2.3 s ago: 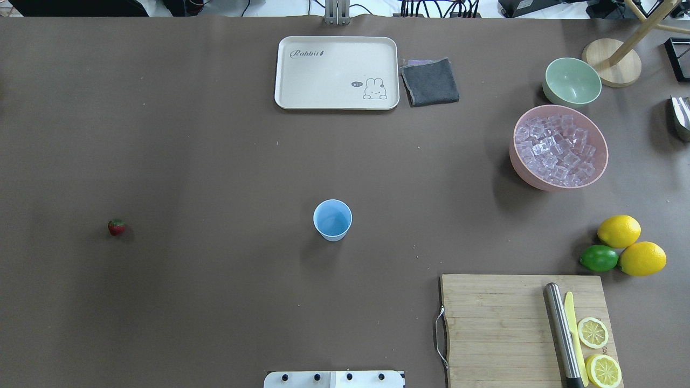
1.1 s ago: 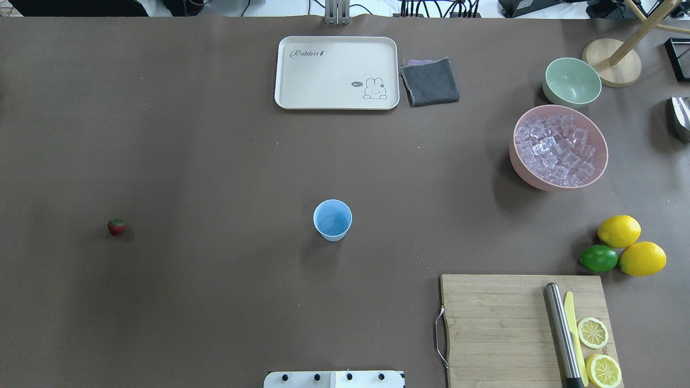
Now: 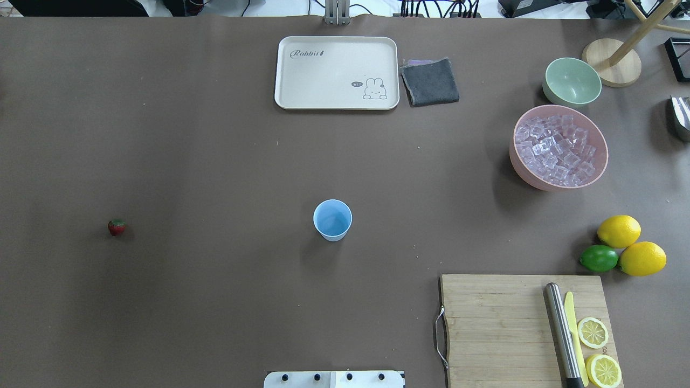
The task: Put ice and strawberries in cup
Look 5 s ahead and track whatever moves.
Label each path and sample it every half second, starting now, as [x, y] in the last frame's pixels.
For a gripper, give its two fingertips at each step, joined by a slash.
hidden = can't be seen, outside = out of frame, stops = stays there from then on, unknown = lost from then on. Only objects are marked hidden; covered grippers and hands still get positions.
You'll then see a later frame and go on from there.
robot's right gripper: outside outside [641, 96]/[683, 91] [576, 112]/[612, 108] [545, 128]/[582, 123] [538, 136]/[573, 131] [536, 140]/[566, 136] [534, 140]/[564, 135] [533, 141]/[563, 136] [536, 144]/[561, 141] [540, 146]/[550, 144]

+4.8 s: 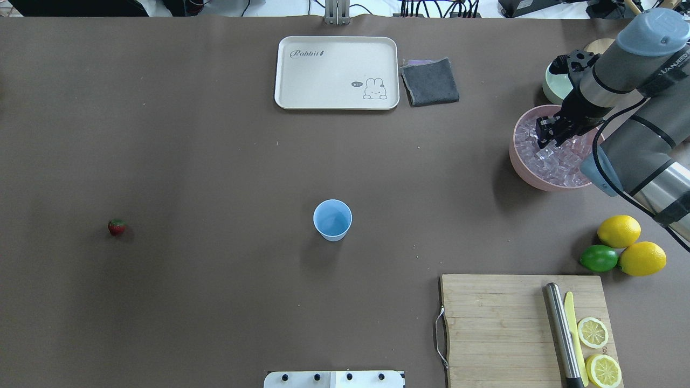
clear ice cube: [550, 145] [553, 136] [554, 117] [465, 138] [362, 195] [335, 219] [334, 226] stops
robot's right gripper: [538, 146]/[555, 143] [542, 138]/[550, 137] [552, 113]/[561, 112] [429, 127]/[439, 128] [336, 194]/[346, 195] [329, 212]/[339, 213] [324, 197]/[361, 202] [452, 124]/[496, 127] [563, 141]/[597, 124] [557, 147]/[586, 128] [544, 158]/[570, 140]

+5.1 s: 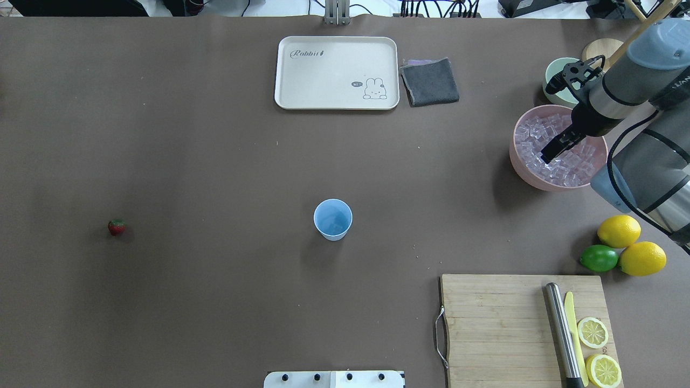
clear ice cube: [554, 163] [554, 163] [555, 164] [557, 162] [538, 139] [489, 121] [368, 188] [339, 221] [331, 223] stops
robot's right gripper: [544, 160]/[570, 142] [541, 166]/[566, 150] [546, 168]/[559, 160] [551, 163]/[559, 158] [563, 131]/[572, 125] [481, 116]/[492, 114] [360, 186]/[373, 187] [334, 220]/[346, 220] [320, 209]/[338, 210] [316, 188]/[361, 191] [439, 134]/[480, 127]

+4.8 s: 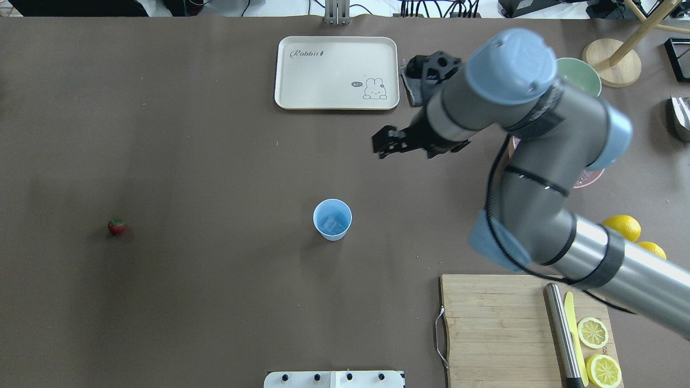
robot's right gripper: [381, 155]/[425, 154] [513, 123]/[549, 107] [545, 122]/[582, 110] [551, 115]/[594, 125] [530, 127]/[569, 145] [528, 137]/[562, 154] [538, 149]/[563, 161] [527, 154]/[553, 166] [528, 151]/[554, 163] [537, 142]/[563, 154] [533, 148]/[559, 159]

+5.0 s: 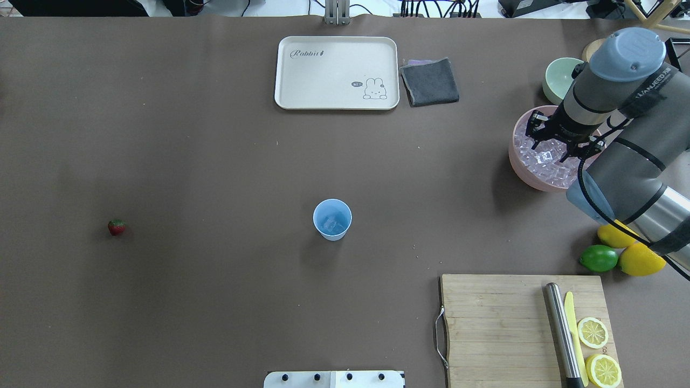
clear ice cube: [542, 155] [542, 155] [544, 157] [550, 156] [576, 139] [558, 118] [425, 149] [356, 200] [341, 219] stops
robot's right gripper: [534, 147]/[560, 159] [532, 152]/[559, 163] [533, 154]/[558, 164] [537, 156]/[551, 162] [553, 143]/[568, 149] [553, 112]/[570, 116] [406, 137]/[422, 142] [337, 206]/[353, 208] [335, 215]/[350, 217] [329, 207]/[347, 209] [317, 188]/[361, 197]

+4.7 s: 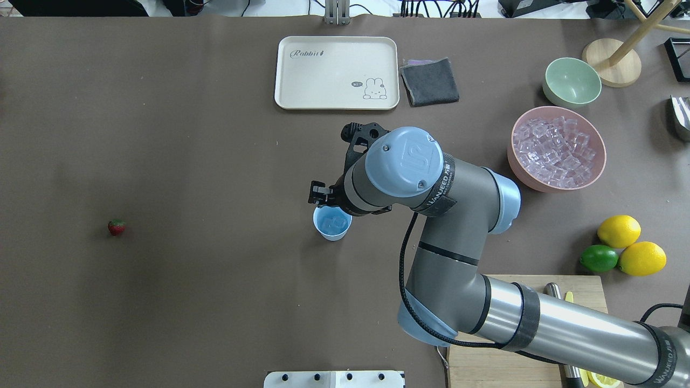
red strawberry: [116, 227] [116, 227] [116, 227] [116, 227] [116, 227] [116, 227] hidden hidden hidden [280, 158] [334, 189]
robot's left gripper: outside outside [2, 98]/[39, 105] [41, 168]/[79, 175] [82, 207]/[119, 216] [93, 222]/[129, 232] [111, 222]/[140, 231] [118, 218]/[131, 223] [152, 175]/[165, 177] [277, 153]/[291, 151] [337, 190]/[352, 189]
robot's right gripper: [322, 203]/[351, 208] [329, 173]/[374, 184] [417, 115]/[460, 127] [473, 100]/[515, 109] [479, 102]/[520, 111] stops

